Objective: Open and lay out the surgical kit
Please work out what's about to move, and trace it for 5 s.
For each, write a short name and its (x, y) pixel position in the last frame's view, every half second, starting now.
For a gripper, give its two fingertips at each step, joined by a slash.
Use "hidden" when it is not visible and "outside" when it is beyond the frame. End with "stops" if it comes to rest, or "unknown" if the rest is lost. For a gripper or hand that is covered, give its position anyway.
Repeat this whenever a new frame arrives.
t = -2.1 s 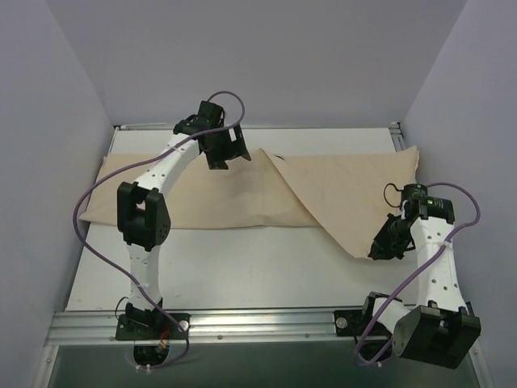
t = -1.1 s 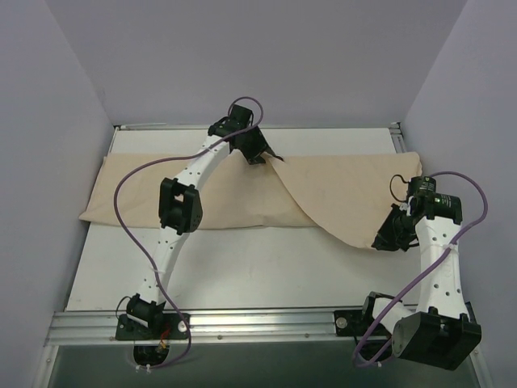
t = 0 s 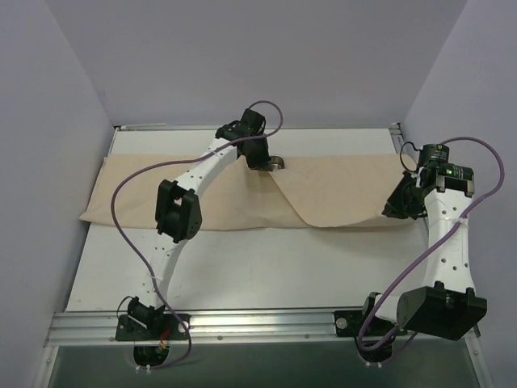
beige cloth wrap: (254, 192) (256, 196) (259, 202) (260, 204) (260, 204) (260, 204) (260, 204) (262, 204) (262, 207) (251, 208) (248, 215)
robot's left gripper: (272, 169)/(272, 169) (257, 235)/(257, 235) (207, 216)/(231, 210) (134, 167)/(152, 156) (119, 164)/(135, 154) (112, 159)/(127, 151) (119, 158)/(119, 158) (111, 181)/(111, 181) (92, 240)/(92, 240) (76, 256)/(78, 252) (71, 259)/(79, 248)
robot's right gripper: (384, 212)/(387, 214) (386, 186)/(388, 187) (377, 189)/(379, 191) (354, 191)/(357, 192) (359, 192)/(361, 193) (369, 191)/(371, 192) (374, 190)/(376, 192) (379, 192)/(381, 193) (395, 210)/(397, 212) (423, 216)/(426, 218) (414, 221)/(433, 235)

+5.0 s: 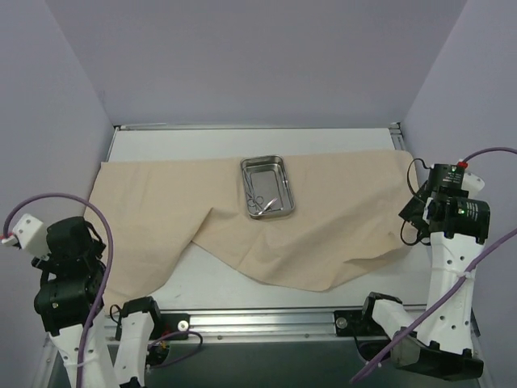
beige cloth wrap: (248, 216) (248, 216) (248, 216) (248, 215) (248, 210) (249, 199) stops
steel instrument tray: (267, 187) (267, 187) (267, 187) (267, 186) (267, 181) (267, 171) stops
small steel scissors: (263, 210) (263, 210) (263, 210) (263, 210) (263, 204) (263, 194) stops
robot's left gripper: (75, 257)/(86, 242) (140, 204)/(152, 193) (135, 190)/(151, 177) (140, 194)/(156, 187) (143, 189)/(160, 182) (137, 163)/(152, 152) (140, 164)/(160, 154) (145, 187)/(165, 181) (139, 187)/(161, 180) (142, 195)/(165, 185) (149, 211)/(171, 201)
robot's right gripper: (411, 220)/(432, 234) (377, 162)/(395, 176) (348, 157)/(364, 167) (330, 171)/(352, 177) (327, 167)/(349, 172) (325, 155)/(347, 161) (316, 148)/(341, 154) (311, 178)/(335, 181) (314, 173)/(340, 176) (357, 193)/(389, 199) (362, 226)/(391, 231)

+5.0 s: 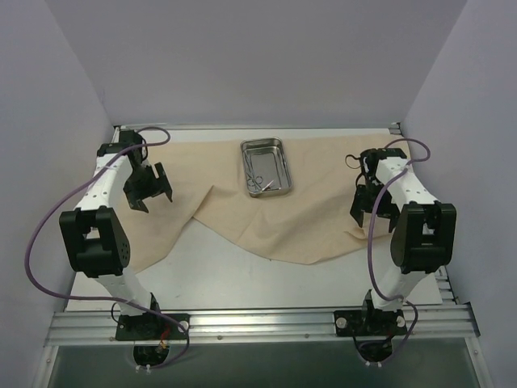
beige cloth wrap: (249, 196) (249, 196) (249, 196) (251, 198) (256, 203) (259, 206) (259, 206) (259, 208) (260, 218) stops
robot's left gripper: (149, 211)/(171, 201) (150, 208)/(171, 198) (151, 208)/(172, 198) (149, 216)/(170, 205) (133, 226)/(153, 213) (133, 238)/(136, 235) (135, 252)/(135, 252) (125, 237)/(125, 237) (119, 228)/(119, 227) (136, 226)/(137, 225) (147, 239)/(147, 239)
robot's right gripper: (362, 226)/(391, 231) (368, 231)/(385, 236) (367, 228)/(385, 234) (403, 246)/(405, 247) (402, 229)/(427, 245) (311, 199)/(328, 200) (255, 229)/(260, 227) (251, 244)/(253, 243) (273, 265)/(278, 263) (292, 200)/(309, 200) (312, 230)/(326, 231)

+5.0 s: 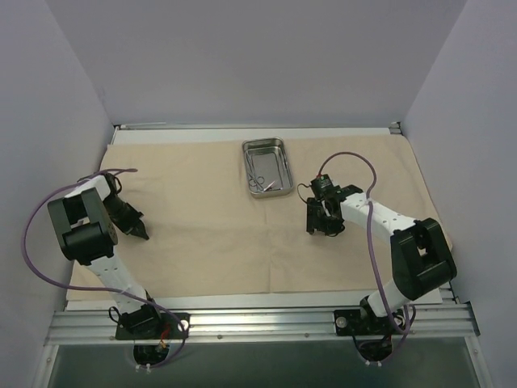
robot's left gripper: (147, 239)/(147, 239) (137, 244)/(137, 244) (140, 231)/(143, 228) (151, 226)/(154, 224) (147, 224)/(153, 220) (144, 186)/(161, 174) (149, 188)/(165, 178) (150, 187)/(165, 176) (135, 183)/(152, 173) (120, 196)/(137, 187) (137, 199)/(152, 189)
robot's right gripper: (311, 233)/(325, 233) (297, 245)/(311, 245) (329, 211)/(344, 215) (341, 230)/(354, 237) (334, 215)/(354, 224) (321, 169)/(346, 177) (324, 177)/(349, 184) (335, 174)/(360, 183) (327, 176)/(353, 183) (243, 213)/(255, 208) (227, 246)/(229, 245)

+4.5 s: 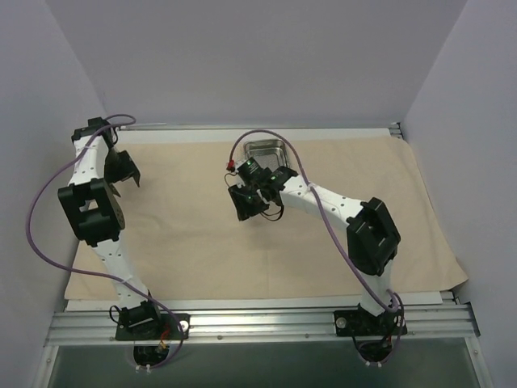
steel instrument tray: (269, 168) (269, 168) (269, 168) (269, 168) (269, 168) (269, 168) (269, 169) (263, 168) (249, 177) (219, 199) (198, 213)
small steel scissors: hidden (264, 191) (264, 191) hidden (264, 191) (264, 191) (264, 191) (258, 190) (243, 197) (224, 217) (212, 231)
robot's left gripper: (121, 195)/(138, 186) (138, 200)/(153, 190) (136, 197)/(151, 187) (143, 162)/(164, 149) (226, 165)/(245, 158) (238, 166)/(253, 160) (242, 169)/(249, 167) (243, 163)/(243, 163) (227, 169)/(227, 169) (184, 196)/(184, 196) (159, 224)/(174, 219)
robot's right gripper: (241, 217)/(250, 213) (227, 247)/(229, 246) (227, 253)/(228, 252) (241, 178)/(267, 173) (300, 177)/(329, 182) (316, 181)/(346, 189) (321, 184)/(350, 193) (322, 184)/(350, 193) (319, 184)/(347, 192) (308, 190)/(335, 197) (297, 193)/(325, 198)

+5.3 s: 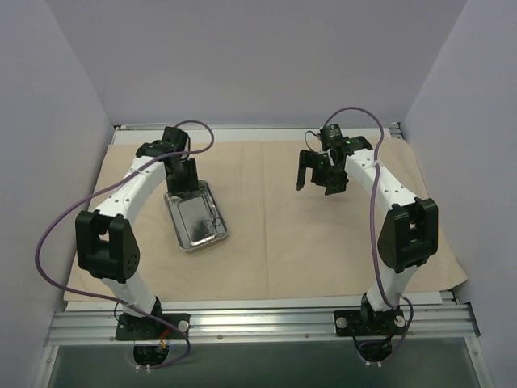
small steel scissors: (212, 231) (212, 231) (212, 231) (205, 232) (202, 232) (202, 232) (201, 233) (201, 234) (197, 225) (205, 209) (235, 198)
robot's left gripper: (184, 198)/(196, 196) (204, 212)/(210, 210) (206, 214)/(214, 212) (210, 212)/(210, 212) (195, 217)/(204, 216) (195, 225)/(205, 224) (201, 228)/(208, 228) (202, 230)/(204, 230) (200, 222)/(201, 222) (210, 199)/(211, 199) (238, 192)/(239, 192)
robot's right gripper: (298, 189)/(326, 193) (300, 187)/(328, 192) (303, 195)/(332, 201) (304, 194)/(333, 200) (305, 198)/(333, 204) (304, 199)/(333, 204) (304, 198)/(332, 204) (304, 199)/(332, 205) (299, 189)/(327, 195) (261, 167)/(283, 172) (237, 172)/(248, 176)

